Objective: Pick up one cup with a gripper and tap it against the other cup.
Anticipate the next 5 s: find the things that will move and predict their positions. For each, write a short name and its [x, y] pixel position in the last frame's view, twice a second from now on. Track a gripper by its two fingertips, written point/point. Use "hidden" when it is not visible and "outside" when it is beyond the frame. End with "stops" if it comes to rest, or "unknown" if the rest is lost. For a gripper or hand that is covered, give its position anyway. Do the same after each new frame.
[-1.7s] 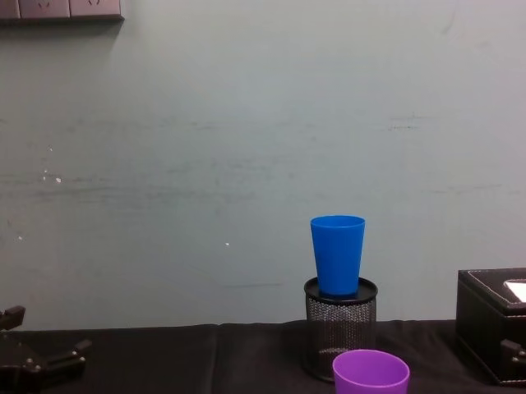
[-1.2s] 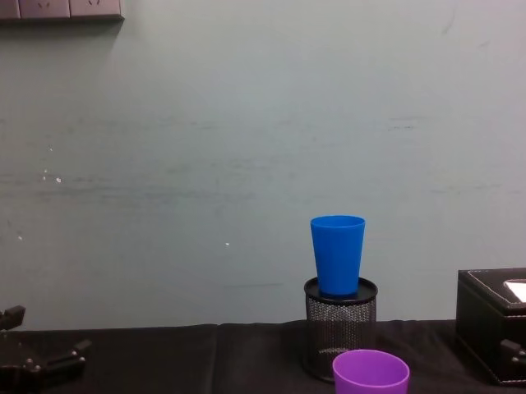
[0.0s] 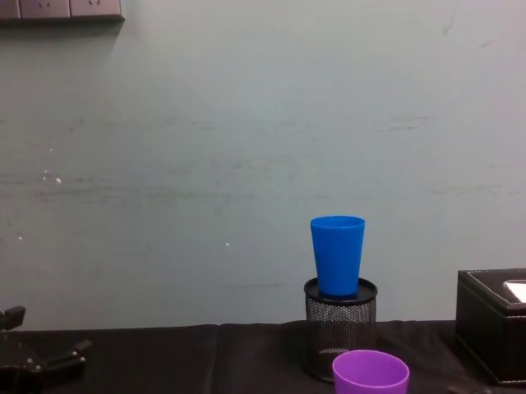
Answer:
purple plastic cup: [371, 392] [370, 390] [370, 387] [390, 336] [395, 323] stops
right gripper: [392, 392]/[454, 392] [365, 387]/[427, 376] [338, 379]/[400, 359] [353, 317]/[407, 299] [358, 301]/[410, 284] stops

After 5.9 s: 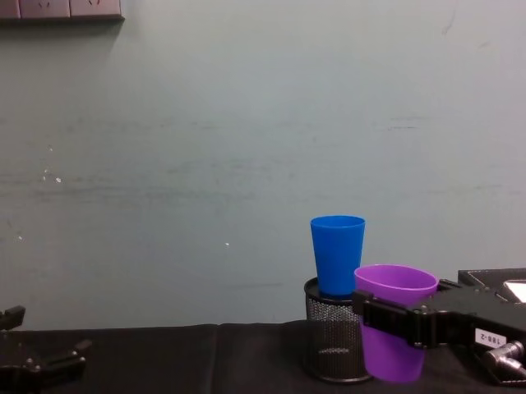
purple plastic cup: [395, 323] [395, 323] [395, 323] [395, 323] [395, 323] [395, 323] [395, 323] [395, 323] [387, 312] [374, 295] [360, 278]
right gripper: [358, 300]/[410, 284] [358, 300]/[410, 284] [358, 300]/[410, 284] [358, 300]/[410, 284] [358, 300]/[410, 284] [358, 300]/[410, 284] [358, 300]/[410, 284] [358, 300]/[410, 284] [351, 291]/[401, 276] [339, 275]/[386, 263] [328, 259]/[371, 250]

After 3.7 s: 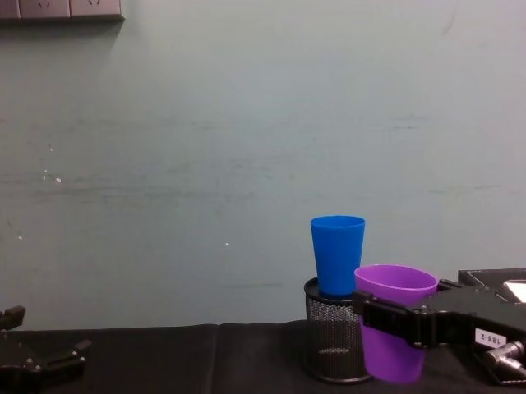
purple plastic cup: [395, 323] [382, 306] [368, 289] [358, 272] [354, 276] [352, 277] [354, 273] stops
right gripper: [358, 300]/[410, 284] [346, 285]/[395, 271] [335, 269]/[380, 258] [325, 253]/[368, 245] [321, 257]/[364, 248] [319, 258]/[362, 248] [321, 255]/[362, 246] stops

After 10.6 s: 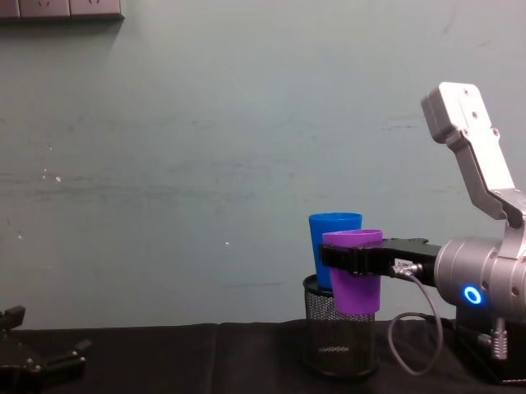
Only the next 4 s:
purple plastic cup: [354, 272] [354, 272] [364, 303] [362, 361] [361, 380] [362, 387] [362, 392] stops
right gripper: [321, 253]/[362, 245] [321, 253]/[362, 245] [329, 282]/[378, 270] [325, 346]/[385, 327] [340, 331]/[405, 313] [360, 294]/[429, 279] [382, 271]/[454, 258] [413, 302]/[482, 286] [432, 321]/[499, 303]

